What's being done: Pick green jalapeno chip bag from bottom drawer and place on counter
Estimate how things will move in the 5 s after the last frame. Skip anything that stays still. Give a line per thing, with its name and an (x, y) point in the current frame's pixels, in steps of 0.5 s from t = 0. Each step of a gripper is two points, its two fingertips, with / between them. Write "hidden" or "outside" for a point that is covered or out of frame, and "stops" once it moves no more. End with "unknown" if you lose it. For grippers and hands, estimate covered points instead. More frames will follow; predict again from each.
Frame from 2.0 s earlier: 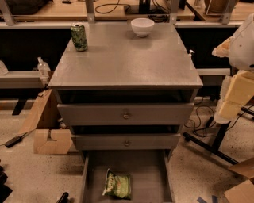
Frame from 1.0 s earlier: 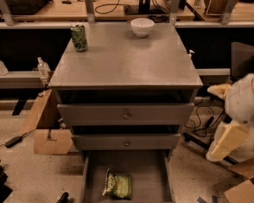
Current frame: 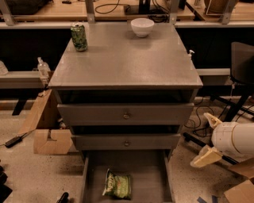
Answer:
white robot gripper with yellow fingers: (205, 114)/(192, 165) (200, 116)/(187, 165) (183, 130)/(173, 175) (170, 139)/(161, 180) (158, 148)/(148, 186) (151, 150)/(143, 187) (145, 153)/(138, 188) (134, 156)/(128, 190) (127, 160)/(122, 193) (119, 166)/(115, 195) (113, 174)/(111, 193)

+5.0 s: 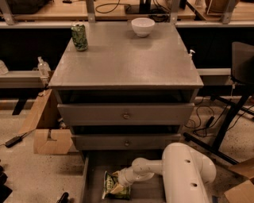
green jalapeno chip bag: (116, 186) (116, 186) (118, 184) (130, 173) (146, 152) (152, 139) (153, 135) (162, 111) (175, 76) (174, 56) (173, 36)
white robot gripper with yellow fingers: (113, 174)/(111, 193) (112, 176)/(111, 188) (115, 175)/(113, 185) (130, 163)/(127, 174) (148, 141)/(144, 152) (153, 127)/(149, 138) (155, 122)/(150, 133) (164, 98)/(158, 110) (179, 60)/(169, 72) (177, 40)/(168, 52) (176, 19)/(167, 32)

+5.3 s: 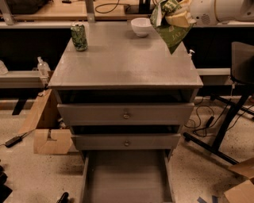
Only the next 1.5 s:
green jalapeno chip bag: (172, 23) (162, 36) (151, 49) (144, 58)
white robot gripper with yellow fingers: (175, 6)/(166, 18) (173, 5)/(162, 24) (170, 5)/(159, 31) (168, 5)/(156, 35)

